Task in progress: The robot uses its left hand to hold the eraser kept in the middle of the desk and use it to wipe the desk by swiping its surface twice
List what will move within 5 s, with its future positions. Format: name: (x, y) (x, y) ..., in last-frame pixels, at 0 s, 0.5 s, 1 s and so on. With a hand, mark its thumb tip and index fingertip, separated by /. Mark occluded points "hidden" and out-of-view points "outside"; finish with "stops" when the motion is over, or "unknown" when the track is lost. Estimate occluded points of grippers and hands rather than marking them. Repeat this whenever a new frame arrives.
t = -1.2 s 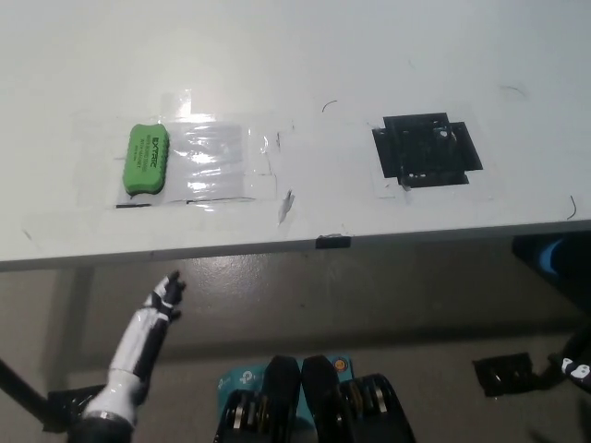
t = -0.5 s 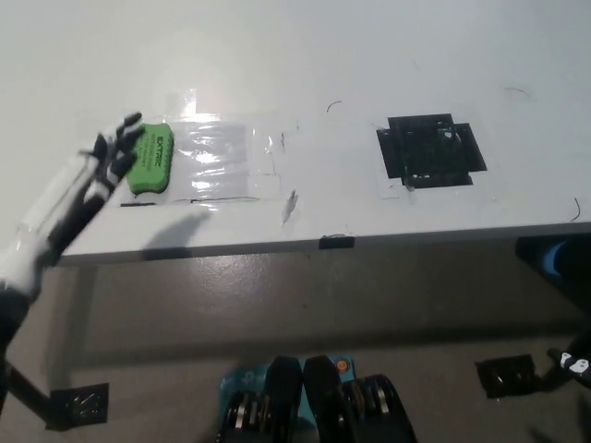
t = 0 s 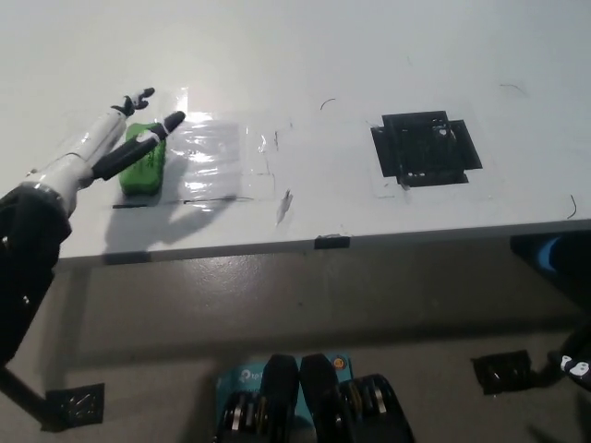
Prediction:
green eraser: (146, 158) (146, 158) (146, 158) (146, 158) (146, 158) (146, 158) (145, 157) (152, 152) (184, 149) (232, 149) (342, 160)
left hand: (182, 114)/(152, 90) (188, 151)/(145, 108) (193, 143)/(148, 81) (192, 151)/(146, 90) (197, 169)/(151, 116) (207, 180)/(162, 128) (211, 198)/(166, 148) (220, 201)/(173, 155) (255, 198)/(206, 153) (304, 198)/(253, 154) (410, 226)/(366, 169)
right hand: (549, 355)/(589, 389) (552, 364)/(589, 395) (552, 362)/(589, 394) (551, 361)/(589, 393) (549, 361)/(589, 393) (548, 360)/(589, 392) (547, 357)/(589, 390) (549, 352)/(589, 386) (547, 349)/(589, 383) (541, 348)/(589, 382) (534, 337)/(589, 373)

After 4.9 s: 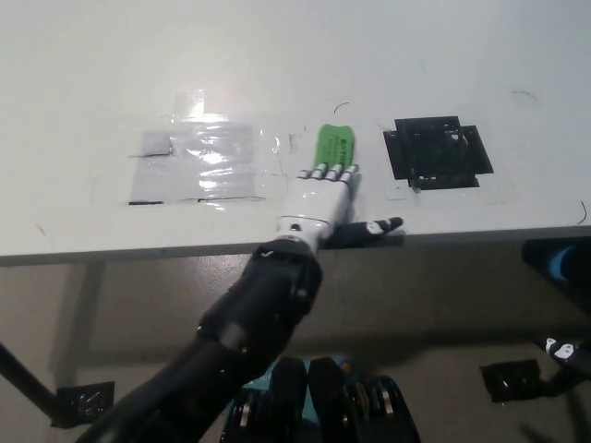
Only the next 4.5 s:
green eraser: (333, 160) (379, 163) (401, 167) (393, 166) (348, 161) (239, 149) (186, 155) (149, 160) (125, 164) (97, 183)
left hand: (402, 221)/(356, 167) (443, 242)/(404, 178) (468, 248)/(426, 182) (463, 239)/(417, 178) (414, 225)/(369, 170) (304, 204)/(259, 156) (254, 206)/(206, 160) (220, 209)/(169, 165) (198, 212)/(145, 168) (165, 227)/(108, 181)
right hand: (534, 339)/(589, 375) (533, 330)/(589, 368) (532, 327)/(589, 365) (533, 327)/(589, 366) (537, 329)/(589, 367) (541, 333)/(589, 372) (543, 337)/(589, 376) (546, 340)/(589, 378) (547, 340)/(589, 379) (559, 349)/(589, 386)

